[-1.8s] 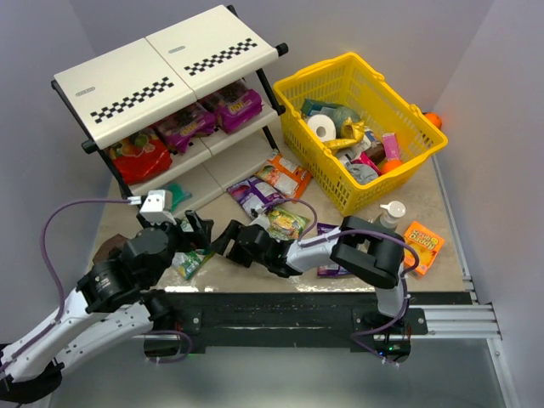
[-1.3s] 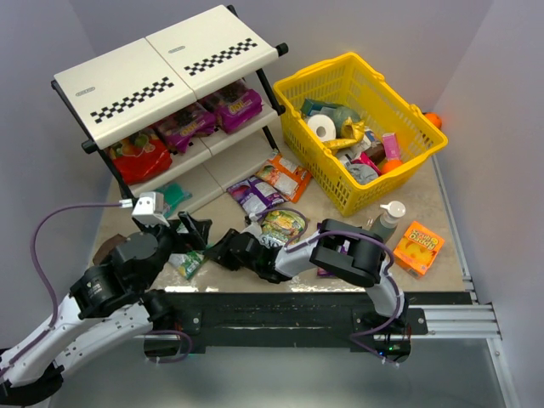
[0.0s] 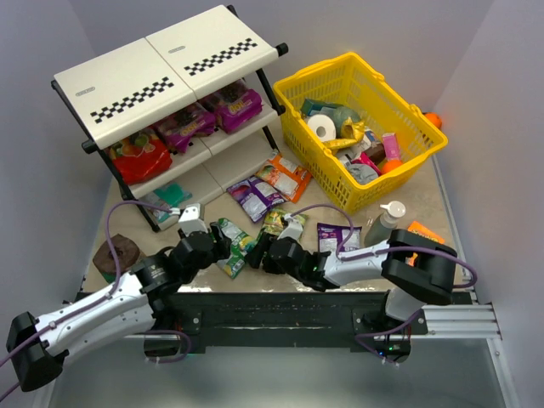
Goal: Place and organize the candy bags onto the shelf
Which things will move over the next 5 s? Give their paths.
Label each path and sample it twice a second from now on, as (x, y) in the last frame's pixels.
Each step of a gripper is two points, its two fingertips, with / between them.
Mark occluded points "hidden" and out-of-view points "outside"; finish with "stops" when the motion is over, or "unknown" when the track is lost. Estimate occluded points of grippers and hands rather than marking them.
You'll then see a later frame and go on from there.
green and white candy bag: (232, 247) (232, 247) (232, 247) (234, 247) (230, 230) (220, 194) (205, 177) (200, 177) stops
robot's left gripper: (211, 241)/(229, 239) (211, 246)/(226, 243) (216, 246)/(226, 244) (217, 246)/(229, 244) (205, 213)/(227, 213) (176, 214)/(204, 220) stops
robot's right gripper: (246, 257)/(262, 260) (238, 259)/(247, 263) (235, 255)/(242, 261) (242, 258)/(242, 258) (239, 242)/(239, 242) (224, 196)/(224, 196) (204, 176)/(204, 176) (204, 185)/(204, 185) (203, 185)/(203, 185) (198, 177)/(209, 189) (202, 185)/(219, 201)

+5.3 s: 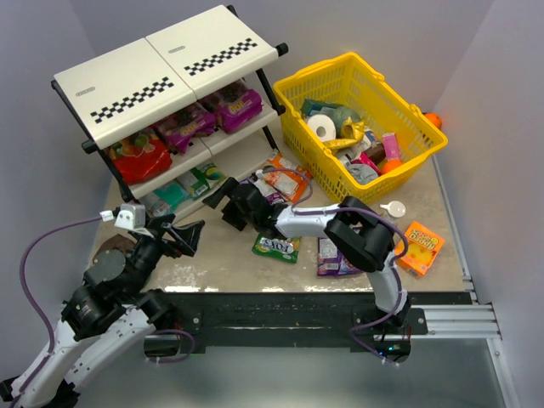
green and yellow Fox's candy bag: (280, 235) (280, 235) (280, 235) (280, 235) (280, 235) (281, 235) (285, 235) (286, 235) (282, 227) (292, 235) (304, 241)
robot's left gripper: (174, 214)/(202, 220) (177, 215)/(205, 221) (207, 226)/(233, 228) (219, 233)/(241, 234) (236, 242)/(254, 242) (254, 244)/(261, 245) (270, 250)/(270, 250) (273, 257)/(273, 257) (269, 249)/(270, 249) (268, 227)/(277, 230) (286, 214)/(297, 219)
robot's right gripper: (204, 201)/(223, 216) (238, 216)/(258, 227) (287, 210)/(310, 219) (290, 223)/(313, 227) (292, 244)/(311, 247) (284, 250)/(301, 255) (289, 254)/(303, 264) (294, 244)/(305, 259) (293, 246)/(294, 246) (311, 251)/(311, 251) (316, 246)/(332, 262)

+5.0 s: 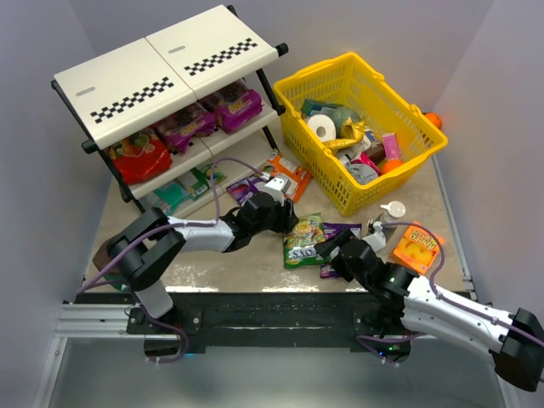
green and yellow Fox's candy bag: (304, 241) (304, 241) (303, 242) (302, 240) (280, 221) (244, 183) (239, 161) (238, 152) (234, 156) stops
robot's left gripper: (286, 214)/(297, 219) (290, 216)/(297, 219) (289, 223)/(293, 224) (287, 220)/(292, 222) (248, 196)/(266, 201) (187, 213)/(214, 216) (177, 218)/(204, 221) stops
robot's right gripper: (316, 246)/(332, 262) (302, 250)/(316, 267) (305, 243)/(312, 255) (310, 249)/(310, 249) (289, 220)/(289, 220) (242, 185)/(242, 185) (239, 157)/(239, 157) (237, 147)/(237, 147) (240, 158)/(242, 158) (240, 160)/(254, 166) (244, 157)/(246, 159)

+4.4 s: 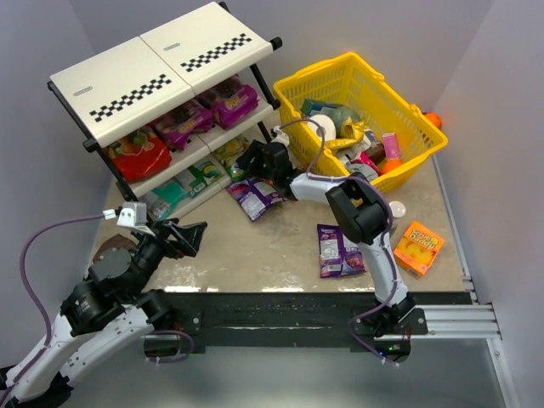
purple candy bag: (256, 197) (256, 197) (256, 197) (256, 197) (256, 197) (256, 197) (256, 197) (257, 198) (258, 200) (263, 195) (267, 152)
robot's right gripper: (238, 159)/(253, 165) (243, 158)/(247, 160) (244, 155)/(244, 155) (244, 159)/(255, 164) (246, 156)/(262, 164) (263, 217)/(281, 226) (259, 208)/(273, 220) (261, 204)/(269, 213) (262, 209)/(262, 209) (261, 192)/(261, 192) (262, 146)/(263, 146)

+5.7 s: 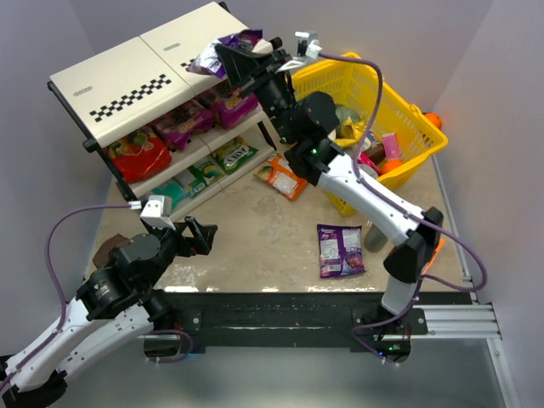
purple candy bag: (224, 53) (208, 45) (216, 44) (217, 42) (217, 40) (213, 37) stops
robot's left gripper: (186, 223)/(215, 225) (187, 223)/(215, 226) (187, 223)/(215, 226) (186, 223)/(215, 226) (186, 223)/(214, 226) (185, 223)/(214, 225) (185, 223)/(213, 225) (186, 223)/(214, 225) (207, 230)/(235, 232) stops
robot's right gripper: (219, 45)/(220, 45) (218, 52)/(218, 52) (229, 50)/(230, 50) (230, 52)/(239, 55) (232, 55)/(232, 55) (227, 54)/(232, 56) (247, 74)/(265, 80) (312, 159)/(336, 167) (310, 210)/(333, 214) (310, 243)/(328, 242) (321, 248)/(324, 248)

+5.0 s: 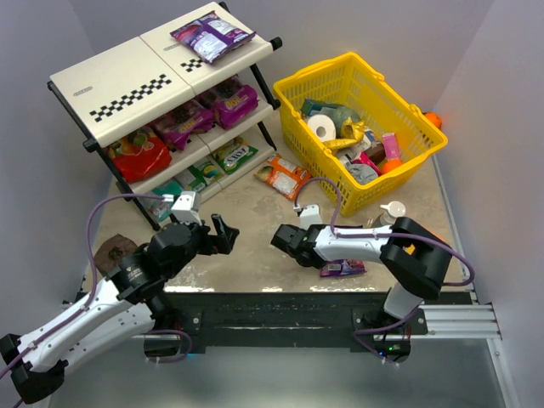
purple candy bag: (341, 250) (341, 250) (341, 250) (341, 251) (321, 255) (275, 263) stops
robot's left gripper: (210, 227)/(237, 230) (206, 228)/(234, 230) (205, 228)/(233, 230) (205, 228)/(233, 230) (205, 228)/(232, 230) (208, 228)/(235, 229) (242, 233)/(262, 236) (258, 241)/(270, 245) (253, 252)/(261, 254) (253, 253)/(260, 254) (246, 248)/(255, 250)
robot's right gripper: (321, 248)/(324, 248) (305, 249)/(306, 249) (310, 261)/(329, 257) (323, 262)/(331, 260) (300, 268)/(300, 268) (268, 280)/(288, 270) (284, 285)/(307, 284) (280, 280)/(299, 284) (283, 279)/(295, 284) (285, 273)/(293, 277) (283, 268)/(283, 268)

